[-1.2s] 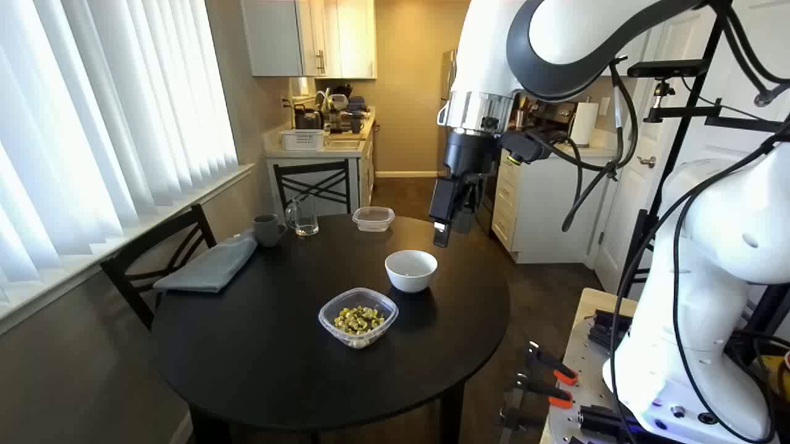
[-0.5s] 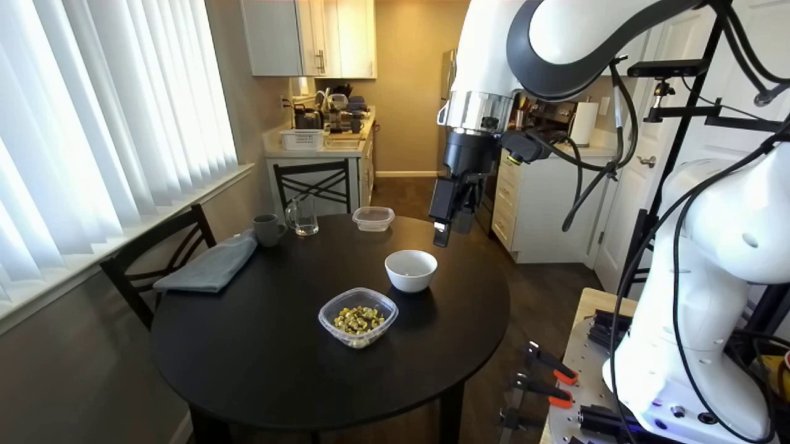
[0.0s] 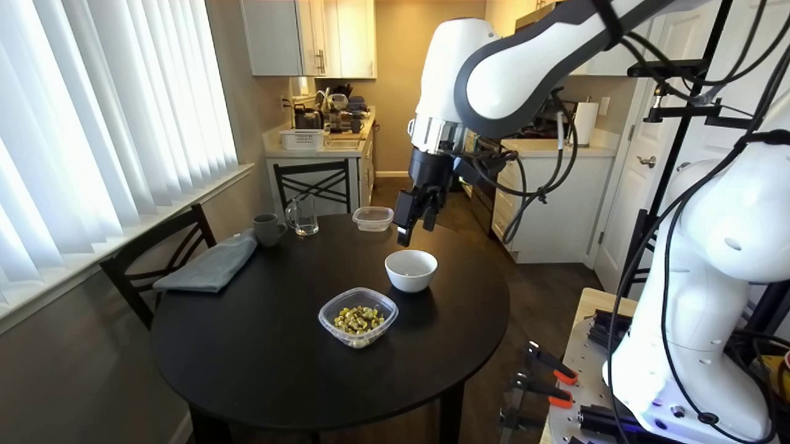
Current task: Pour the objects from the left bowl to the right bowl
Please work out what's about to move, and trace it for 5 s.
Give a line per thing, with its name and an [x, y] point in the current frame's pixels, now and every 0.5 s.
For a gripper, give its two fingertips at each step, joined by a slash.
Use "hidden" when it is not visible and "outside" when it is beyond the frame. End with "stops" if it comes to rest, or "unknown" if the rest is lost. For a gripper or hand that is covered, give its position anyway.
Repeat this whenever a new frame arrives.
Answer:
clear plastic bowl: [358, 317] [358, 317] [358, 317] [358, 317] [358, 317] [358, 317] [358, 317] [357, 316] [352, 312] [349, 305] [345, 295]
pile of small yellow pieces: [359, 321] [359, 321] [359, 321] [359, 321] [359, 321] [359, 321] [359, 321] [358, 320] [353, 316] [348, 309] [344, 300]
gripper: [427, 230]/[404, 244] [394, 245]/[370, 261] [389, 252]/[366, 267] [388, 252]/[364, 267] [383, 254]/[358, 270] [390, 272]/[367, 289] [391, 289]/[370, 308] [382, 298]/[371, 309] [376, 297]/[372, 301] [370, 291]/[369, 292] [367, 279]/[366, 280]

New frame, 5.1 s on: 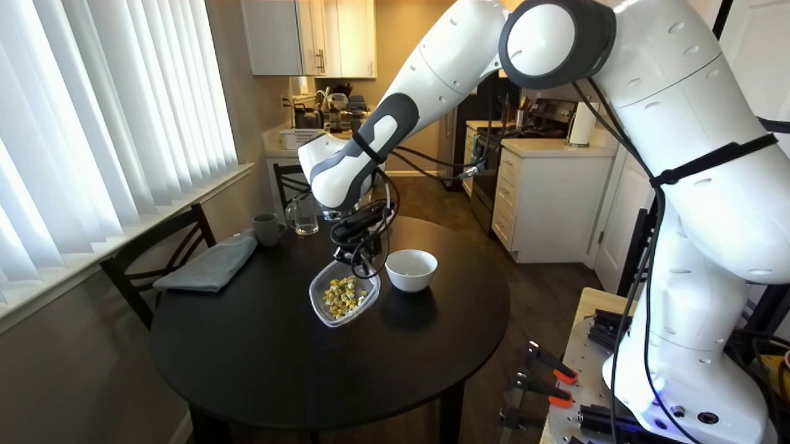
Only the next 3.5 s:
clear plastic bowl: [344, 292] [364, 267] [384, 246] [407, 234] [427, 227] [435, 224] [445, 224] [445, 220]
pile of small yellow pieces: [343, 297] [362, 271] [382, 249] [403, 237] [421, 230] [427, 229] [438, 235] [432, 238]
gripper: [369, 272]/[368, 273] [388, 248]/[386, 248] [408, 231]/[406, 231] [429, 219]/[427, 219] [444, 213]/[443, 213] [450, 210]/[449, 210] [457, 209]/[456, 210] [456, 205]/[455, 206]

